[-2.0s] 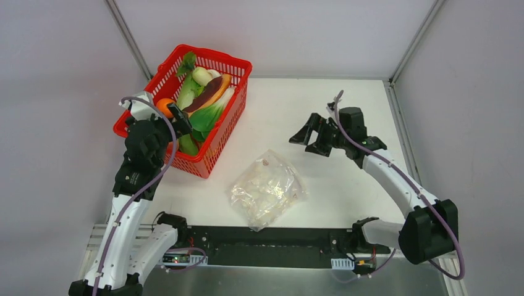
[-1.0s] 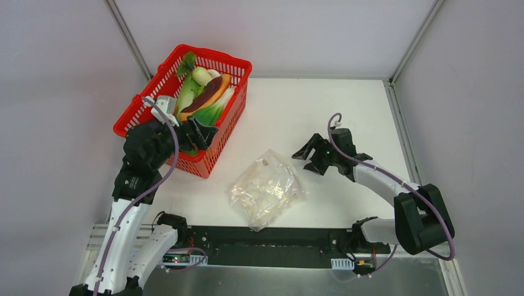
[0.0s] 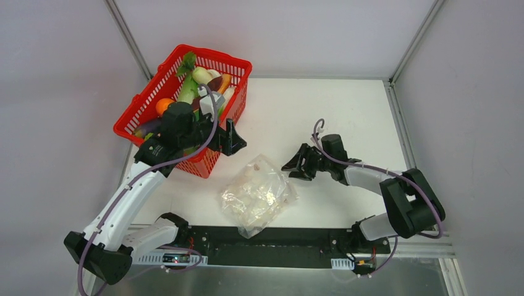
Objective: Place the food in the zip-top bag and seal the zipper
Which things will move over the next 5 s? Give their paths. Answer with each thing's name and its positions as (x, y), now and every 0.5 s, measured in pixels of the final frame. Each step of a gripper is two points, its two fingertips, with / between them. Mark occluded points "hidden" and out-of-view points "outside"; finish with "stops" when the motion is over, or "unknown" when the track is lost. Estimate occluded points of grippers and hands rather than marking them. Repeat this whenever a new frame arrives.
clear zip-top bag: (257, 196) (260, 195) (257, 193) (275, 159) (283, 152) (289, 146) (292, 145) (292, 146) (290, 146) (289, 151) (289, 153)
robot's left gripper: (228, 133)/(246, 142) (226, 136)/(245, 145) (230, 137)/(248, 146) (250, 127)/(270, 128) (267, 118)/(287, 119) (270, 127)/(284, 128) (268, 129)/(282, 130) (271, 131)/(282, 132) (274, 132)/(276, 132) stops
robot's right gripper: (282, 168)/(288, 173) (287, 160)/(293, 165) (283, 173)/(283, 173) (296, 152)/(296, 152) (300, 138)/(300, 138) (289, 151)/(289, 151) (286, 151)/(286, 151) (285, 152)/(285, 152) (280, 155)/(283, 154) (292, 133)/(301, 131) (282, 141)/(296, 140)

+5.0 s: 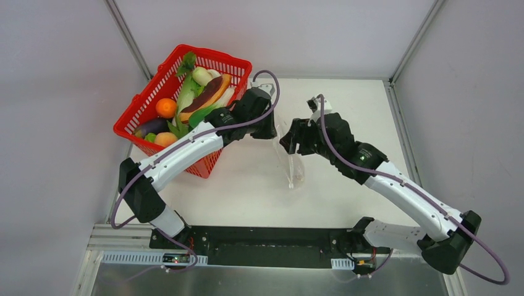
clear zip-top bag: (289, 154) (289, 151) (288, 149) (288, 146) (289, 141) (300, 131) (297, 139) (292, 146) stops
robot's left gripper: (275, 133)/(276, 133) (273, 129)/(275, 129) (272, 130)/(274, 130) (269, 131)/(280, 132) (277, 137)/(283, 138) (279, 131)/(280, 131) (269, 144)/(270, 144) (257, 141)/(270, 141) (238, 128)/(261, 130) (166, 115)/(193, 106) (149, 113)/(172, 100)
robot's right gripper: (281, 140)/(296, 138) (281, 141)/(294, 137) (290, 138)/(293, 137) (296, 136)/(296, 136) (295, 132)/(295, 132) (321, 118)/(321, 118) (295, 131)/(295, 131) (290, 132)/(290, 132) (287, 135)/(287, 135) stops

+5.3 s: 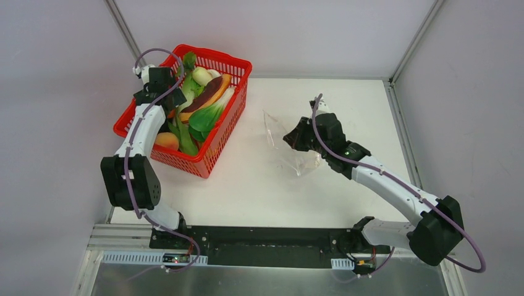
orange: (167, 109) (166, 107) (207, 115) (255, 124) (275, 130) (273, 134) (271, 132) (287, 147) (292, 159) (288, 159) (285, 159)
robot's left gripper: (153, 112)/(175, 101) (154, 110)/(171, 101) (189, 102)/(205, 96) (252, 121)/(266, 123) (274, 127)/(288, 130) (263, 130)/(279, 134) (262, 125)/(279, 129) (263, 126)/(283, 131) (260, 122)/(282, 128) (200, 117)/(228, 116) (150, 122)/(181, 118)
robot's right gripper: (285, 137)/(285, 137) (284, 138)/(284, 138) (285, 138)/(285, 138) (287, 135)/(287, 135) (287, 135)/(287, 135) (290, 134)/(290, 134) (285, 135)/(285, 135) (289, 131)/(289, 131) (296, 127)/(296, 127) (298, 131)/(298, 131) (294, 134)/(294, 134)

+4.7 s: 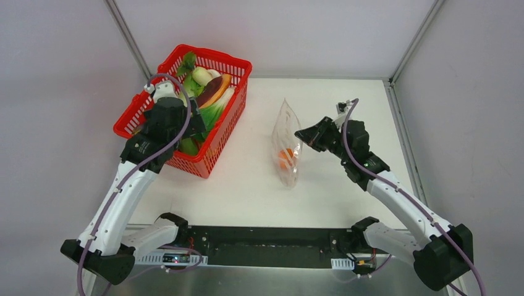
yellow-orange peach: hidden (165, 141) (165, 141) (165, 141) (165, 141) (165, 141) (165, 141) (165, 141) (181, 127) (216, 109) (255, 109)
robot's left gripper: (171, 126)/(199, 119) (145, 118)/(176, 120) (152, 120)/(179, 128) (154, 127)/(178, 136) (159, 132)/(177, 139) (155, 136)/(179, 144) (154, 141)/(178, 149) (155, 142)/(175, 149) (149, 128)/(172, 133) (204, 109)/(222, 115) (247, 108)/(260, 117)

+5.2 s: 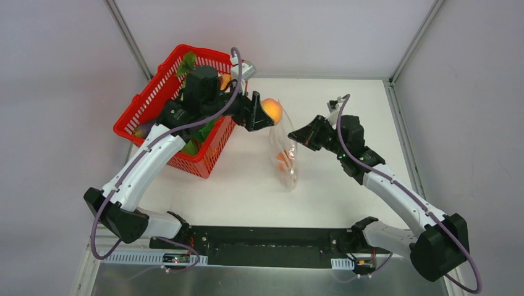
clear zip-top bag: (283, 146) (285, 149) (292, 153) (297, 154) (291, 152) stops
orange: (284, 160) (284, 160) (294, 161) (300, 164) (292, 166) (292, 166) (298, 164) stops
yellow-orange peach: (270, 112) (282, 123) (280, 128) (284, 135) (287, 145) (290, 146) stops
robot's left gripper: (261, 111)/(274, 121) (279, 122)/(292, 133) (265, 125)/(279, 138) (270, 127)/(284, 140) (269, 119)/(288, 134) (261, 115)/(282, 130) (247, 111)/(270, 125) (232, 111)/(256, 122) (226, 111)/(252, 122) (204, 110)/(232, 115) (193, 111)/(222, 113)
robot's right gripper: (289, 134)/(289, 134) (288, 134)/(289, 135) (293, 130)/(294, 130) (294, 130)/(294, 130) (296, 130)/(297, 130) (300, 130)/(300, 130) (303, 110)/(303, 110) (295, 118)/(303, 121) (278, 125)/(293, 125) (280, 129)/(293, 128) (287, 129)/(287, 129)

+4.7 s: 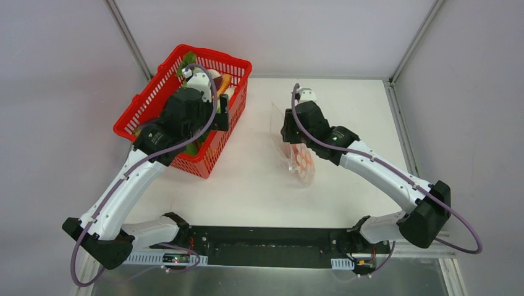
robot's left gripper: (199, 110)/(228, 114) (186, 115)/(215, 116) (150, 128)/(180, 124) (141, 133)/(168, 128) (145, 135)/(168, 131) (151, 138)/(158, 137) (149, 137)/(155, 136) (147, 142)/(163, 141) (152, 138)/(152, 138) (143, 139)/(165, 137) (148, 149)/(164, 149)

